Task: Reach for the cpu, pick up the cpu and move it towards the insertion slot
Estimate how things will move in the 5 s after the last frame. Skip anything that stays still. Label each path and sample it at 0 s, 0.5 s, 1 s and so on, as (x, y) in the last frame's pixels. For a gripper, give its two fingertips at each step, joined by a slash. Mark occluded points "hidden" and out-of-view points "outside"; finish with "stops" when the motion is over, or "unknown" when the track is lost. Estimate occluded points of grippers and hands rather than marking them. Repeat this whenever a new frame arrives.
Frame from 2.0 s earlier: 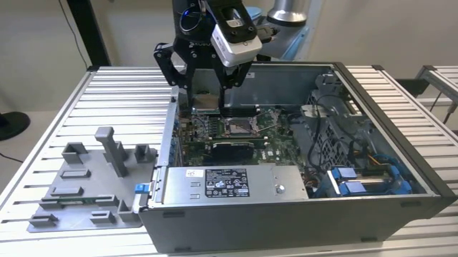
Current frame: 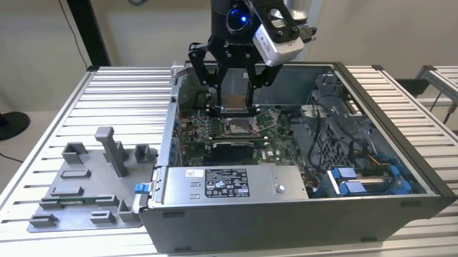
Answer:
square CPU chip: (234, 102) (242, 102) (250, 101) (258, 101) (264, 100) (269, 100) (270, 100) (270, 100) (270, 99) (269, 97) (268, 95)
gripper: (238, 109)/(238, 109) (244, 109)/(244, 109) (252, 109)/(252, 109) (259, 109)/(259, 109) (266, 109)/(266, 109) (271, 109)/(271, 109) (271, 109)/(271, 109) (271, 109)/(271, 109) (271, 108)/(271, 108) (270, 106)/(270, 106) (269, 103)/(269, 103)

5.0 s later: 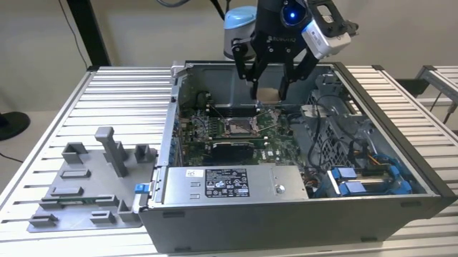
square CPU chip: (268, 95) (267, 93) (266, 91) (265, 89) (264, 88) (264, 87) (263, 86) (263, 84) (261, 81) (258, 77) (253, 72)
gripper: (269, 103)/(269, 103) (268, 101)/(268, 101) (267, 98)/(267, 98) (266, 97)/(266, 97) (266, 95)/(266, 95) (265, 94)/(265, 94) (265, 92)/(265, 92) (265, 92)/(265, 92) (263, 88)/(263, 88) (260, 83)/(260, 83) (255, 78)/(255, 78)

